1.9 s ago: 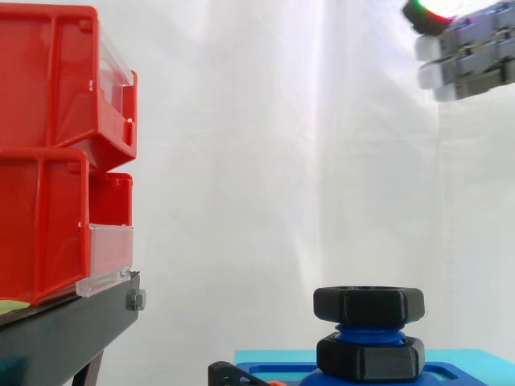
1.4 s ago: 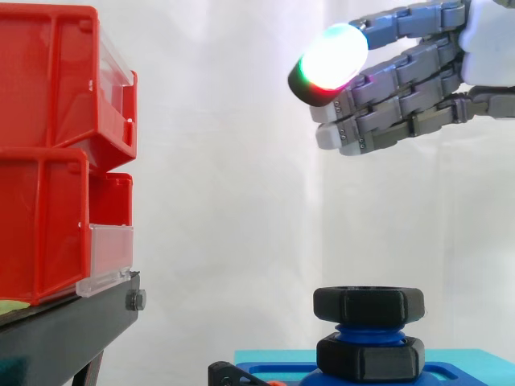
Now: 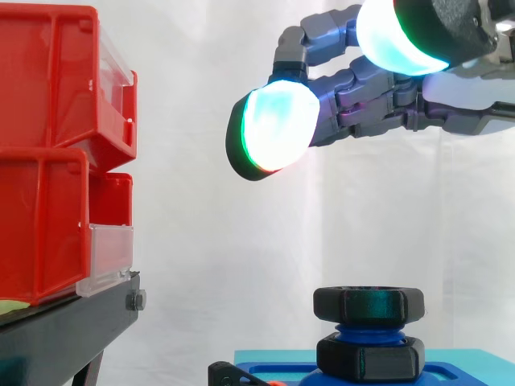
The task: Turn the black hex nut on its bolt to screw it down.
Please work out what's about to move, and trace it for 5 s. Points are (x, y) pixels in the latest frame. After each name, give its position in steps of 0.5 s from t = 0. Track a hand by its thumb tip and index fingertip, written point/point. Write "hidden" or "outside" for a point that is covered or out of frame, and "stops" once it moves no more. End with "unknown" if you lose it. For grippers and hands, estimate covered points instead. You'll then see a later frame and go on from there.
five-fingered robot hand: (366, 34)/(264, 163) (361, 71)/(272, 188) (327, 161)/(257, 296) (321, 168)/(255, 307) (329, 182)/(264, 311) (341, 198)/(276, 314) (352, 214)/(288, 317) (356, 192)/(290, 291) (361, 170)/(292, 265) (358, 144)/(289, 237) (338, 141)/(271, 244)

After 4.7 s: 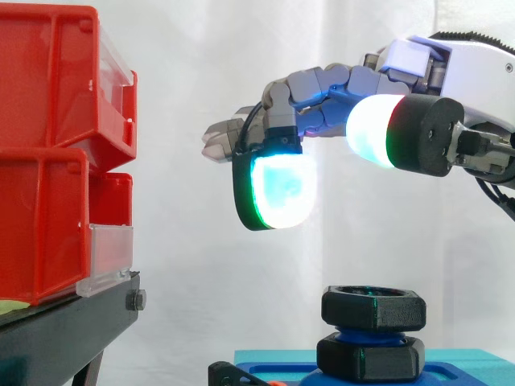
five-fingered robot hand: (348, 127)/(281, 224) (332, 150)/(264, 258) (346, 174)/(278, 294) (345, 199)/(285, 308) (346, 218)/(291, 319) (355, 237)/(301, 334) (355, 242)/(298, 332) (362, 242)/(299, 320) (372, 191)/(289, 283) (381, 127)/(275, 240) (398, 99)/(270, 234)

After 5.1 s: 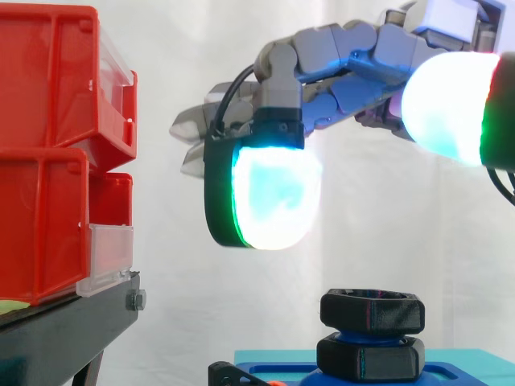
five-fingered robot hand: (404, 104)/(272, 244) (419, 175)/(289, 300) (401, 242)/(278, 351) (386, 262)/(271, 366) (379, 246)/(276, 349) (380, 242)/(291, 344) (381, 236)/(297, 331) (378, 218)/(299, 305) (358, 161)/(283, 262) (351, 154)/(272, 277) (367, 205)/(287, 330)

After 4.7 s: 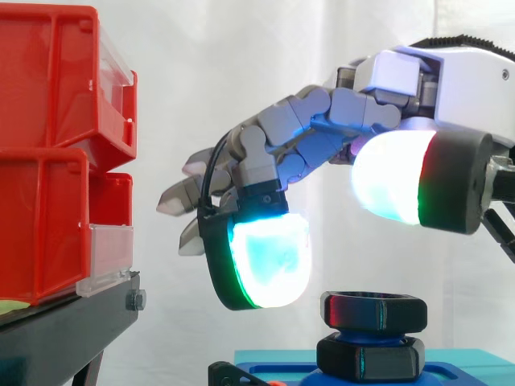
five-fingered robot hand: (354, 171)/(273, 301) (376, 227)/(296, 349) (372, 229)/(300, 348) (368, 229)/(302, 343) (365, 226)/(298, 327) (371, 242)/(293, 323) (370, 220)/(289, 307) (368, 198)/(285, 291) (372, 191)/(283, 290) (382, 205)/(284, 311) (389, 217)/(292, 325)

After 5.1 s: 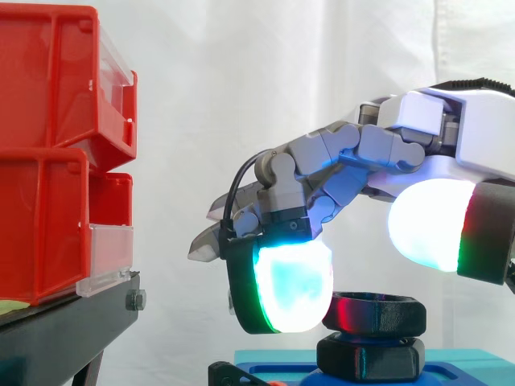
five-fingered robot hand: (390, 220)/(295, 326) (394, 220)/(306, 321) (397, 209)/(309, 294) (403, 176)/(312, 251) (402, 182)/(268, 263) (403, 205)/(231, 296) (413, 235)/(260, 332) (414, 258)/(269, 346) (413, 273)/(281, 352) (410, 272)/(299, 343) (408, 255)/(302, 316)

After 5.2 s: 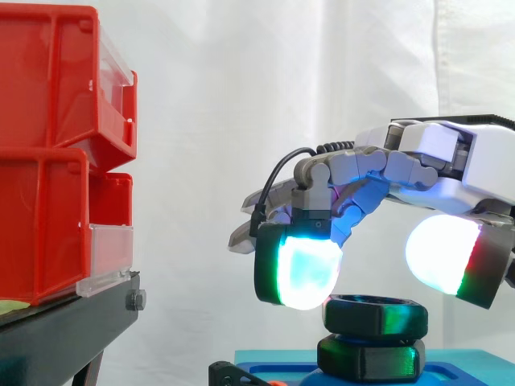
five-fingered robot hand: (408, 248)/(303, 305) (416, 233)/(311, 287) (383, 201)/(224, 269) (397, 325)/(239, 373) (414, 336)/(282, 380) (410, 303)/(286, 365) (414, 278)/(289, 352) (418, 252)/(293, 338) (416, 224)/(286, 314) (402, 195)/(264, 271) (389, 165)/(243, 229)

